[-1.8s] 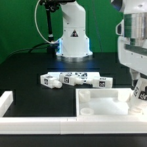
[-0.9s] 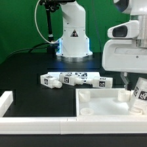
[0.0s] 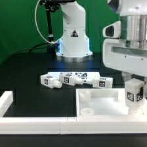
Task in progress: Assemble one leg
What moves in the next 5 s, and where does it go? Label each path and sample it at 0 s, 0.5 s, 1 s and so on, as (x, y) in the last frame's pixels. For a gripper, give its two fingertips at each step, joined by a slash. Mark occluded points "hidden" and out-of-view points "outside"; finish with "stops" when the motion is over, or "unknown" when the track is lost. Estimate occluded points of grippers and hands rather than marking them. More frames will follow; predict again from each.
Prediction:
white table leg with tags: (135, 96) (139, 95) (135, 96) (134, 96) (136, 96) (136, 96) (136, 96) (137, 96) (137, 97) (136, 97) (135, 97)
gripper: (133, 92)/(143, 95) (143, 93)/outside (136, 91)/outside (127, 91)/outside (124, 92)/outside (132, 93)/(144, 95) (134, 92)/(139, 96) (131, 90)/outside (126, 92)/outside (122, 94)/outside (129, 94)/(141, 96)

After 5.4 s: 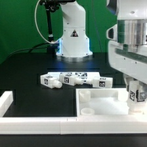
gripper: (134, 94)/(141, 98) (137, 93)/(142, 100) (129, 93)/outside (125, 94)/outside (132, 95)/(143, 98) (136, 96)/(138, 100) (138, 94)/(138, 101) (130, 95)/outside (123, 98)/outside (129, 99)/(140, 101) (133, 97)/(134, 101)

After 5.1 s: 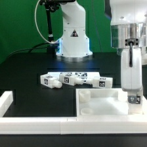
gripper: (133, 97)/(133, 101) (128, 96)/(141, 103) (125, 96)/outside (122, 98)/(146, 101) (130, 98)/(140, 101) (137, 98)/(138, 102) (138, 97)/(136, 103) (137, 97)/outside (123, 97)/outside (129, 98)/(143, 100) (132, 96)/(137, 100)

